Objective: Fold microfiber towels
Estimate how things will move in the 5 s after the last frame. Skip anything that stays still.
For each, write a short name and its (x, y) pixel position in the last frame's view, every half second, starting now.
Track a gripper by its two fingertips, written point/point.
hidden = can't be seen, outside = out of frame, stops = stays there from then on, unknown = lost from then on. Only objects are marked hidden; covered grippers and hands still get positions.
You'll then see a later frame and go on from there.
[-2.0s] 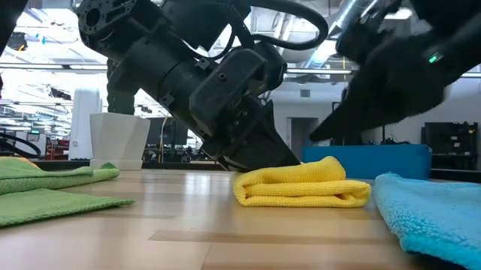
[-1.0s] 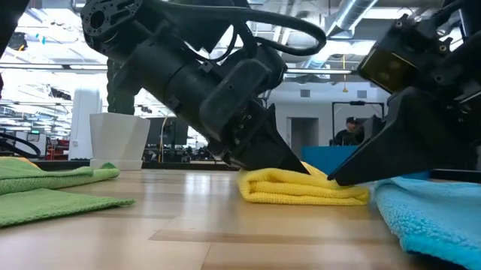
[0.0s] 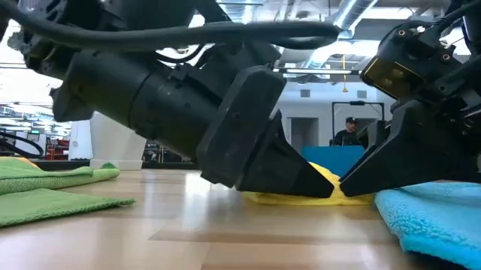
yellow microfiber towel: (308, 186) (311, 187) (313, 185) (316, 181) (319, 183) (323, 184) (321, 184) (318, 183) (319, 184) (321, 184) (317, 185)
robot's left gripper: (321, 197)/(326, 199) (323, 203)/(327, 205) (323, 202)/(327, 205) (312, 148)/(315, 150) (317, 207)/(322, 211) (315, 215)/(319, 219) (316, 213)/(320, 217) (309, 138)/(313, 140) (379, 181)/(385, 183) (377, 225)/(383, 227) (374, 231)/(380, 233)
robot's right gripper: (344, 193)/(337, 192) (294, 115)/(293, 115) (291, 204)/(292, 201) (290, 201)/(291, 200) (296, 187)/(297, 184) (278, 139)/(279, 138) (275, 186)/(276, 185) (275, 188)/(276, 187) (275, 187)/(275, 187) (276, 181)/(277, 180) (296, 155)/(297, 155)

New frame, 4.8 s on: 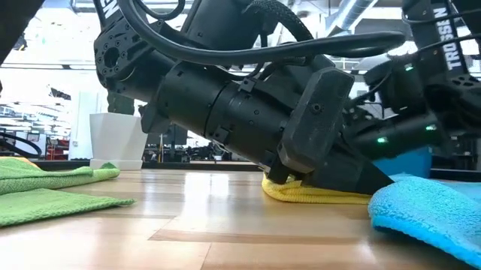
yellow microfiber towel: (323, 184) (308, 185) (281, 184) (271, 180) (273, 174) (274, 169) (291, 159) (312, 147) (334, 135) (343, 139) hidden
robot's left gripper: (375, 230)/(381, 232) (348, 213)/(351, 215) (289, 137)/(288, 136) outside (184, 3)/outside (174, 7)/(172, 5) (170, 16)/(169, 15) (162, 25)/(161, 24) (157, 28)/(156, 27) (160, 26)/(159, 26) (161, 25)/(160, 25)
robot's right gripper: (292, 167)/(293, 166) (296, 119)/(297, 120) (280, 124)/(285, 124) (287, 176)/(290, 174) (290, 191)/(291, 190) (285, 168)/(285, 168) (291, 123)/(291, 123) (311, 105)/(312, 105) (357, 123)/(357, 123) (383, 144)/(384, 144) (382, 152)/(395, 150)

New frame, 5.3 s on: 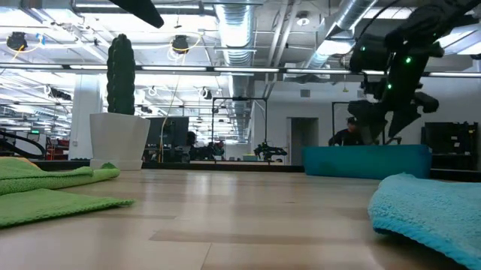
green microfiber towel: (47, 191) (47, 191) (47, 191) (47, 191) (47, 191) (47, 191) (69, 174) (163, 141) (161, 131) (159, 130) (158, 127)
robot's left gripper: (161, 26)/(160, 25) (104, 52)/(102, 48) (140, 106)/(142, 111) (119, 142)/(118, 146) (106, 167)/(103, 170) (95, 175)/(95, 175) (149, 105)/(149, 105) outside outside outside outside
robot's right gripper: (372, 139)/(390, 136) (346, 115)/(355, 125) (385, 100)/(388, 118) (380, 99)/(383, 115) (380, 98)/(382, 115) (378, 96)/(380, 113) (337, 45)/(335, 70) (296, 25)/(294, 47) (266, 112)/(266, 121) (245, 162)/(245, 168) (230, 186)/(230, 189)

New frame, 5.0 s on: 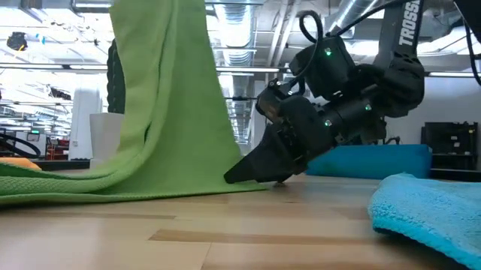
green microfiber towel: (158, 127) (182, 111) (206, 95) (225, 86) (224, 101) (225, 120) (224, 141) (218, 151) (217, 163) (222, 178) (224, 178)
robot's left gripper: outside outside outside outside (158, 41)/(158, 41) (113, 104)/(113, 104) (116, 102)/(116, 102) (120, 111)/(120, 111) (120, 130)/(120, 130) (134, 127)/(136, 128) (148, 117)/(151, 115)
robot's right gripper: (230, 186)/(230, 189) (259, 149)/(259, 149) (303, 48)/(303, 48) (321, 32)/(321, 32) (302, 61)/(302, 61) (343, 111)/(343, 111) (351, 115)/(351, 115) (342, 149)/(342, 148) (342, 158)/(342, 155) (344, 161)/(344, 157) (321, 155)/(322, 155)

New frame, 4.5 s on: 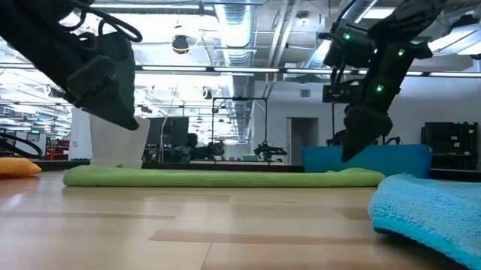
green microfiber towel: (222, 178) (224, 178) (226, 178) (225, 178) (222, 178) (218, 178) (210, 178) (205, 178) stops
robot's left gripper: (134, 127)/(136, 128) (148, 117)/(151, 115) (140, 173)/(141, 173) (137, 183)/(137, 183) (135, 182)/(135, 182) (119, 182)/(119, 182) (139, 133)/(139, 133) (147, 122)/(147, 122) (120, 182)/(120, 182) (118, 181)/(118, 181) (128, 167)/(128, 167)
robot's right gripper: (344, 161)/(344, 157) (321, 155)/(322, 155) (356, 183)/(356, 183) (340, 148)/(340, 148) (347, 189)/(345, 186) (350, 188)/(348, 187) (299, 115)/(298, 116) (247, 161)/(247, 160) (255, 186)/(255, 186) (213, 141)/(214, 142) (191, 190)/(191, 189)

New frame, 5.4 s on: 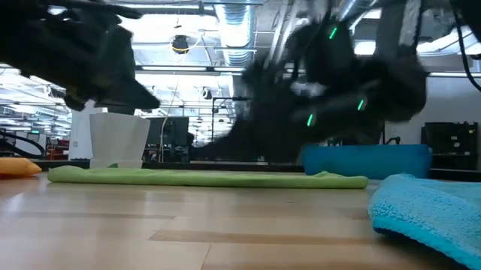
green microfiber towel: (207, 178) (207, 178) (207, 178) (211, 178) (211, 178) (210, 178) (210, 178) (209, 173) (206, 166) stops
robot's left gripper: (159, 106)/(159, 106) (213, 142)/(213, 142) (214, 179)/(214, 179) (216, 176)/(216, 176) (231, 118)/(231, 118) (228, 137)/(228, 137) (227, 140)/(227, 140) (227, 153)/(227, 153) (234, 174)/(234, 174) stops
robot's right gripper: (190, 152)/(191, 152) (287, 163)/(287, 163) (299, 192)/(298, 192) (320, 158)/(318, 157) (356, 152)/(344, 150) (360, 198)/(352, 193) (352, 185)/(351, 184) (319, 154)/(318, 154) (279, 118)/(279, 117) (272, 108)/(272, 108) (268, 108)/(267, 108)

